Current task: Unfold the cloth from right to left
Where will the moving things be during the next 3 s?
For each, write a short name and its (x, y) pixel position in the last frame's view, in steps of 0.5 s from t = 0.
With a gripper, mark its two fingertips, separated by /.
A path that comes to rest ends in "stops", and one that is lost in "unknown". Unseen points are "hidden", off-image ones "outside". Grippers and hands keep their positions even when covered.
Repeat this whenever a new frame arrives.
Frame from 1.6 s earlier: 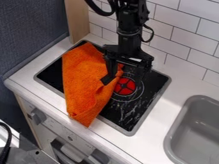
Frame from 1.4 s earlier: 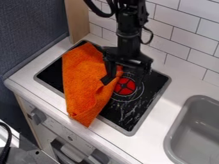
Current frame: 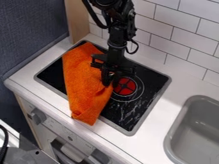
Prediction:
orange cloth: (88, 81) (86, 79) (83, 77) (76, 78) (69, 79) (64, 78) (62, 79)
black robot gripper: (107, 86)/(114, 88) (91, 73)/(97, 75) (75, 61)/(80, 62) (55, 70)/(61, 70) (35, 79)/(41, 79) (23, 75)/(39, 74) (19, 65)/(46, 61)

